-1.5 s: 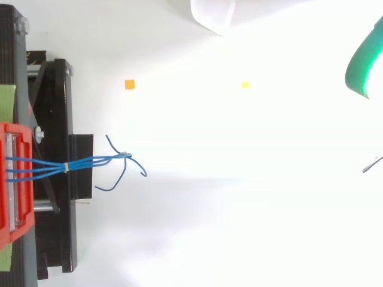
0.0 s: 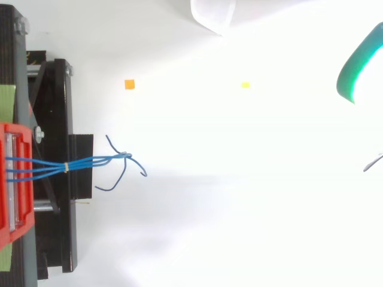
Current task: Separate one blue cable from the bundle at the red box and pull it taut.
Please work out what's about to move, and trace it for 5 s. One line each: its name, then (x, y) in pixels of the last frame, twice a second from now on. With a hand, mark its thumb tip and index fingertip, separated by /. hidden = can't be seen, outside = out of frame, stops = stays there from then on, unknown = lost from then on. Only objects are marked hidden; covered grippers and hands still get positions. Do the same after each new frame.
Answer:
robot hand with glowing fingertips: (382, 176)/(361, 100) (370, 169)/(299, 97) (357, 161)/(236, 94) (308, 143)/(211, 83) (260, 124)/(187, 71) (219, 114)/(165, 67) (189, 123)/(143, 78) (154, 155)/(109, 114) (147, 180)/(99, 140) (135, 191)/(82, 161) (123, 199)/(71, 182)

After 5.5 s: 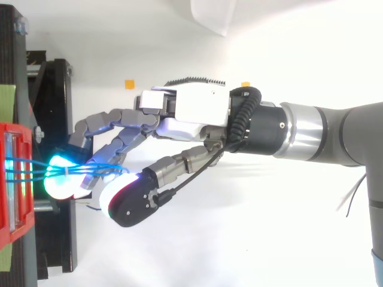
blue cable: (75, 169) (75, 164) (75, 163) (75, 163) (76, 162) (79, 161) (82, 166) (84, 167) (87, 175) (88, 184) (89, 190)
blue cable: (72, 170) (72, 167) (73, 166) (73, 166) (74, 165) (76, 164) (81, 168) (82, 170) (85, 179) (86, 187) (87, 193)
blue cable: (71, 173) (71, 169) (72, 169) (72, 168) (73, 167) (75, 167) (79, 171) (81, 172) (83, 182) (84, 190) (85, 196)
robot hand with glowing fingertips: (104, 205)/(59, 196) (101, 202)/(59, 196) (104, 196)/(61, 191) (103, 193)/(61, 190) (97, 187)/(63, 186) (93, 183)/(67, 183) (95, 189)/(73, 188) (92, 184)/(76, 190) (98, 201)/(79, 200) (97, 209)/(82, 209) (98, 214)/(86, 214)

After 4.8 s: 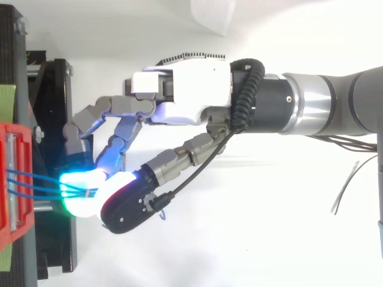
blue cable: (89, 190) (90, 190) (91, 191) (92, 191) (93, 191) (93, 190) (94, 189) (94, 187) (94, 186) (93, 181) (92, 173)
blue cable: (86, 193) (87, 193) (88, 193) (90, 194) (90, 194) (91, 193) (91, 193) (91, 192) (91, 191) (90, 187) (88, 181)
blue cable: (85, 196) (86, 196) (87, 197) (88, 197) (89, 197) (89, 197) (90, 197) (90, 196) (90, 195) (89, 191) (87, 183)
robot hand with glowing fingertips: (97, 213)/(84, 214) (101, 215)/(88, 215) (104, 216)/(91, 215) (109, 221)/(94, 216) (116, 230)/(95, 216) (110, 224)/(96, 215) (105, 218)/(97, 214) (104, 217)/(97, 213) (104, 216)/(98, 213) (100, 206)/(98, 206) (94, 190)/(98, 195)

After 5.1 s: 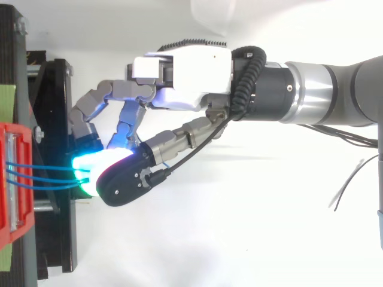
blue cable: (92, 171) (92, 177) (92, 183) (92, 185) (93, 188) (96, 191) (99, 190) (100, 188) (99, 190) (95, 190) (95, 190)
blue cable: (88, 180) (89, 187) (89, 193) (90, 194) (90, 195) (92, 199) (93, 202) (94, 203) (93, 207) (91, 202) (90, 201)
blue cable: (87, 182) (87, 189) (88, 195) (88, 197) (89, 199) (91, 202) (93, 207) (93, 208) (93, 210) (91, 213) (91, 213)
robot hand with glowing fingertips: (93, 187)/(98, 193) (98, 193)/(97, 193) (104, 200)/(97, 194) (107, 209)/(94, 196) (107, 217)/(92, 200) (106, 222)/(95, 204) (109, 225)/(99, 203) (111, 227)/(102, 202) (114, 231)/(101, 203) (114, 237)/(98, 205) (104, 228)/(96, 205)

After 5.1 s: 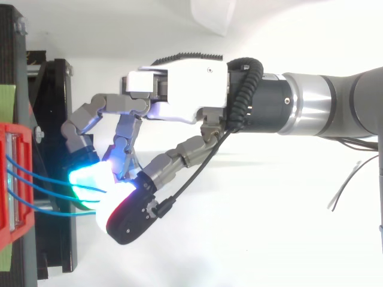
blue cable: (95, 190) (94, 188) (99, 191) (101, 194) (101, 198) (102, 201) (102, 204) (98, 208) (96, 210) (95, 205) (93, 206)
blue cable: (90, 201) (90, 200) (94, 208) (96, 212) (96, 215) (96, 218) (97, 222) (92, 225) (89, 228) (84, 226) (78, 216)
blue cable: (91, 213) (90, 213) (94, 213) (96, 215) (96, 217) (96, 220) (97, 223) (93, 227) (91, 230) (88, 231) (85, 231)
robot hand with glowing fingertips: (101, 226)/(96, 205) (99, 225)/(95, 205) (110, 233)/(101, 206) (117, 238)/(103, 208) (120, 240)/(103, 211) (124, 243)/(104, 214) (128, 247)/(108, 219) (117, 243)/(107, 224) (109, 240)/(105, 227) (98, 227)/(102, 228) (100, 232)/(96, 229)

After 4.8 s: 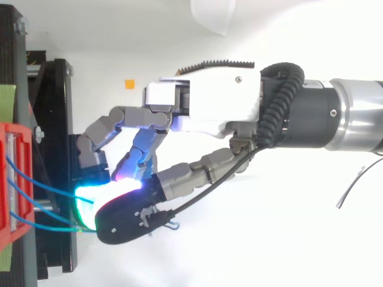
blue cable: (94, 203) (93, 210) (94, 208) (95, 206) (95, 203) (96, 202) (97, 201) (98, 202) (99, 202) (99, 198) (100, 193)
blue cable: (81, 225) (75, 203) (73, 201) (72, 199) stops
robot hand with glowing fingertips: (95, 221)/(98, 228) (109, 249)/(93, 230) (104, 243)/(95, 230) (100, 236)/(98, 230) (96, 231)/(99, 232) (95, 227)/(100, 232) (92, 221)/(100, 232) (90, 220)/(99, 232) (92, 221)/(99, 232) (92, 216)/(100, 229) (93, 208)/(101, 225)

